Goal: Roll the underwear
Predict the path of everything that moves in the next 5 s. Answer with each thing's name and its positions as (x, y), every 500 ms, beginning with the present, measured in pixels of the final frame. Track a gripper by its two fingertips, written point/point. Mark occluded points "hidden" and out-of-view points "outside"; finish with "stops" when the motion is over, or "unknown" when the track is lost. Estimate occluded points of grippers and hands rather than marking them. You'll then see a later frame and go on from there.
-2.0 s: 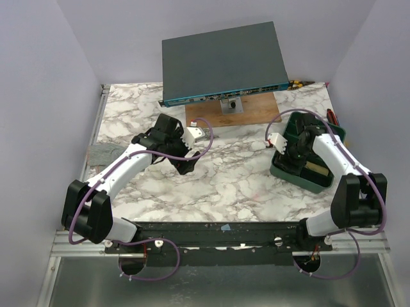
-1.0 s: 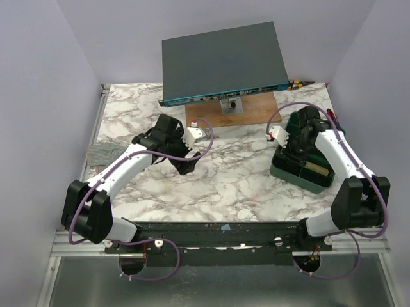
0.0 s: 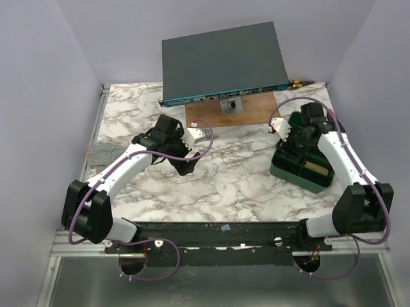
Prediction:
grey striped underwear: (113, 161) (113, 161) (113, 161) (113, 161) (113, 161) (113, 161) (113, 161) (117, 164) (143, 169) (190, 178) (206, 181)
robot's left gripper: (182, 153)/(193, 170) (169, 143)/(183, 160) (138, 141)/(160, 155) (120, 149)/(145, 157) (112, 152)/(138, 157) (111, 152)/(135, 159) (118, 158)/(137, 166) (122, 153)/(129, 158) (146, 156)/(146, 156) (214, 149)/(214, 149) (217, 153)/(228, 170)
robot's right gripper: (286, 157)/(291, 146) (276, 152)/(284, 139) (243, 152)/(249, 137) (228, 161)/(235, 145) (226, 163)/(234, 147) (226, 162)/(235, 146) (227, 161)/(237, 145) (228, 161)/(237, 145) (229, 161)/(238, 144) (244, 145)/(260, 131) (258, 148)/(276, 136)

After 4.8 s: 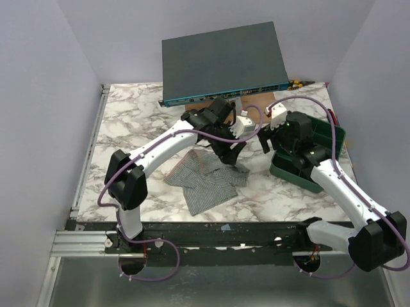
robot's left gripper: (227, 152)/(235, 164) (205, 154)/(214, 173) (200, 151)/(205, 171) (196, 150)/(202, 170) (197, 147)/(202, 168) (203, 155)/(203, 173) (205, 157)/(204, 170) (206, 156)/(205, 170) (207, 159)/(206, 172) (206, 158)/(205, 172) (203, 156)/(203, 168)
robot's right gripper: (260, 139)/(278, 128) (250, 162)/(262, 147) (246, 171)/(251, 161) (247, 166)/(247, 166) (243, 150)/(243, 150) (244, 151)/(244, 151) stops

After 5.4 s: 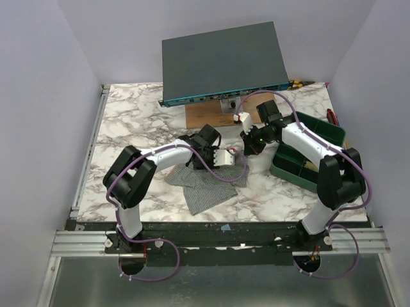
grey striped underwear: (209, 179) (209, 179) (209, 179) (209, 179) (209, 177) (209, 176) (213, 165) (221, 146) (228, 165) (231, 184) (227, 184)
robot's left gripper: (203, 159)/(203, 167) (204, 162)/(204, 162) (203, 155)/(203, 163) (204, 158)/(204, 166) (204, 160)/(204, 161) (204, 160)/(204, 161) (206, 128)/(206, 128) (199, 126)/(200, 127) (195, 154)/(195, 155) (190, 180)/(190, 180) (190, 181)/(190, 181)
robot's right gripper: (245, 153)/(245, 153) (245, 153)/(245, 153) (245, 153)/(245, 153) (245, 154)/(245, 154) (245, 155)/(245, 155) (245, 155)/(245, 155) (247, 133)/(247, 133) (253, 121)/(253, 121) (268, 135)/(268, 135) (271, 151)/(271, 151) (262, 153)/(262, 153)

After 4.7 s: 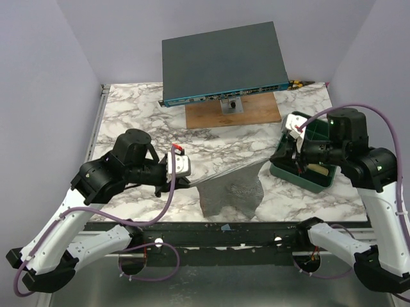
grey striped underwear: (231, 190) (224, 179) (220, 170) (220, 164) (220, 164) (220, 164) (220, 164) (218, 165) (217, 166) (216, 168) (217, 172)
robot's left gripper: (190, 185)/(190, 186) (189, 168)/(190, 168) (191, 145)/(191, 145) (184, 135)/(193, 144) (176, 135)/(193, 150) (192, 180)/(196, 200) (195, 197)/(195, 204) (195, 200)/(195, 200) (195, 197)/(195, 198) (191, 202)/(191, 202) (192, 210)/(192, 211)
robot's right gripper: (270, 157)/(270, 157) (258, 143)/(258, 143) (246, 130)/(246, 130) (239, 129)/(242, 125) (241, 133)/(250, 123) (239, 195)/(240, 181) (243, 212)/(245, 199) (240, 207)/(242, 197) (236, 189)/(240, 182) (236, 182)/(240, 174) (243, 190)/(246, 180)

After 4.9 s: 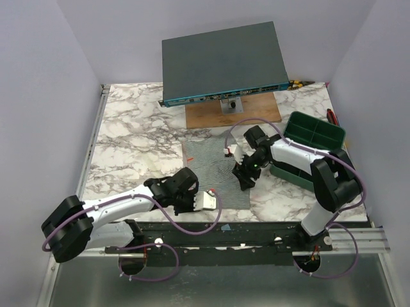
grey striped underwear: (217, 172) (217, 172) (217, 172) (217, 172) (217, 172) (217, 172) (217, 172) (218, 173) (218, 170) (220, 164) (219, 160)
robot's left gripper: (192, 209)/(192, 210) (198, 210)/(198, 210) (197, 210)/(197, 210) (198, 209)/(198, 209) (197, 209)/(197, 209) (196, 208)/(196, 208) (194, 208)/(194, 208) (194, 208)/(194, 208) (196, 205)/(196, 205) (191, 182)/(191, 183) (187, 160)/(188, 161)
robot's right gripper: (242, 189)/(245, 179) (249, 204)/(251, 192) (247, 212)/(247, 200) (245, 213)/(244, 203) (246, 214)/(245, 203) (247, 211)/(245, 202) (246, 206)/(246, 202) (250, 205)/(250, 205) (246, 195)/(246, 195) (248, 172)/(248, 172) (242, 148)/(242, 148)

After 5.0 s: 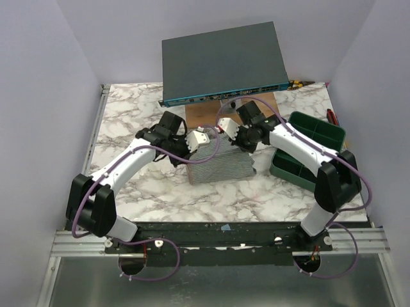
grey striped underwear: (220, 161) (216, 155) (215, 151) (213, 149) (213, 149) (213, 149) (213, 149) (215, 163) (217, 171) stops
robot's left gripper: (188, 162)/(188, 162) (181, 145)/(181, 145) (180, 140)/(181, 140) (177, 136)/(181, 140) (170, 131)/(185, 146) (175, 137)/(189, 152) (182, 151)/(194, 167) (183, 163)/(193, 180) (182, 179)/(189, 199) (180, 152)/(192, 170) (180, 150)/(193, 165)
robot's right gripper: (243, 149)/(243, 149) (238, 135)/(238, 135) (236, 131)/(237, 131) (236, 137)/(238, 133) (238, 142)/(242, 136) (236, 149)/(240, 142) (239, 160)/(242, 154) (242, 173)/(244, 166) (243, 192)/(245, 181) (241, 159)/(249, 150) (234, 160)/(244, 151)

